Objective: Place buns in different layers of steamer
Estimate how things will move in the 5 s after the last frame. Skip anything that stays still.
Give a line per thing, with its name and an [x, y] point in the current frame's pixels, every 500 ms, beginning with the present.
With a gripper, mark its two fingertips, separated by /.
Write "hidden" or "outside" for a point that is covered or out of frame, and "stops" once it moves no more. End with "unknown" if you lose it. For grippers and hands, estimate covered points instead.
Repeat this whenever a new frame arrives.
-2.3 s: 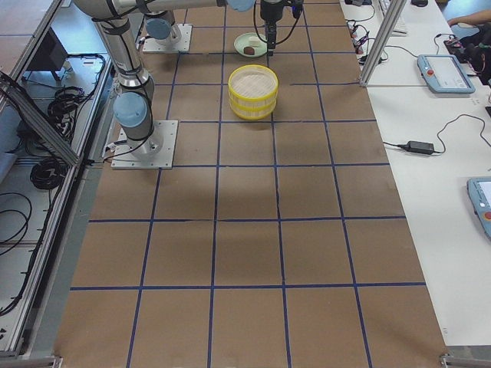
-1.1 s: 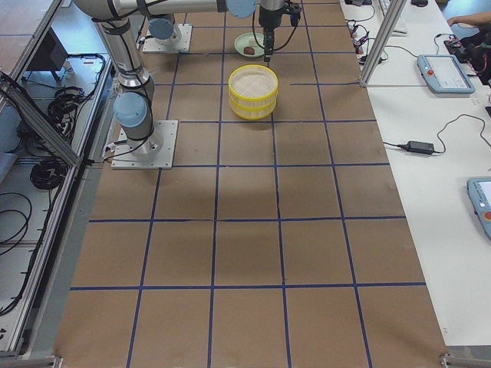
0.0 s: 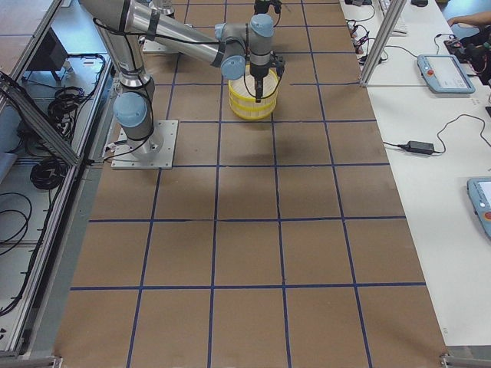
yellow steamer upper layer: [253, 87] [253, 87] [253, 89] [255, 97] [256, 105] [256, 112] [255, 116] stops
white bun: hidden hidden hidden hidden hidden [255, 41] [258, 42] [259, 42] [263, 39] [266, 35] hidden
robot's left gripper: [253, 26]/[255, 35] [255, 30]/[257, 39] [256, 34]/[258, 41] [259, 40]/[259, 40] [264, 31]/[264, 31] [259, 34]/[260, 39] [256, 35]/[258, 44] [256, 38]/[258, 45] [262, 34]/[263, 35] [265, 38]/[265, 39] [261, 56]/[262, 57]
robot's right gripper: [257, 88]/[258, 102] [255, 95]/[255, 106] [255, 101]/[255, 102] [258, 100]/[258, 101] [259, 113]/[259, 114] [257, 132]/[257, 134] stops

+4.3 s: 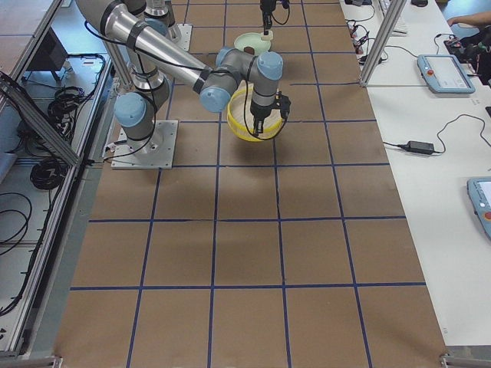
yellow steamer upper layer: [255, 116] [255, 116] [255, 116] [254, 115] [254, 115] [255, 103] [256, 92] [257, 84] stops
robot's left gripper: [264, 33]/[265, 34] [263, 47]/[263, 48] [260, 68]/[260, 68] [256, 68]/[262, 74] [255, 65]/[262, 73] [268, 46]/[271, 55] [260, 34]/[261, 44] [249, 38]/[251, 48] [247, 40]/[249, 50] [247, 41]/[249, 50] [248, 46]/[248, 48]
robot's right gripper: [256, 133]/[256, 135] [256, 133]/[256, 135] [256, 133]/[256, 135] [256, 133]/[256, 135] [255, 133]/[255, 134] [257, 122]/[258, 124] [261, 101]/[261, 103] stops

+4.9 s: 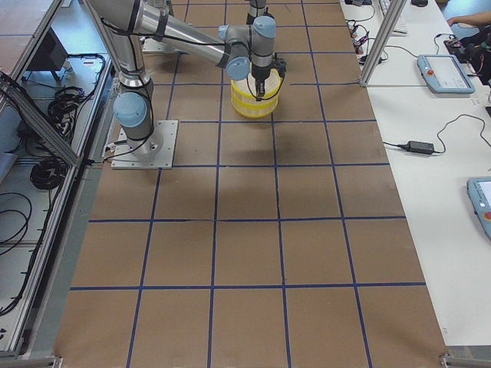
robot's left gripper: [247, 45]/[248, 49] [251, 45]/[251, 45] [257, 35]/[257, 36] [260, 33]/[261, 34] [262, 34]/[262, 34] [265, 34]/[265, 35] [264, 42]/[264, 42] [258, 60]/[260, 61] [256, 57]/[265, 63] [270, 28]/[272, 38] outside
robot's right gripper: [258, 99]/[258, 100] [257, 100]/[257, 101] [255, 100]/[255, 102] [253, 102]/[253, 103] [253, 101]/[254, 105] [262, 79]/[264, 92] [267, 53]/[268, 68] [264, 51]/[265, 66] [263, 51]/[264, 67] [264, 49]/[264, 65] [268, 45]/[266, 60]

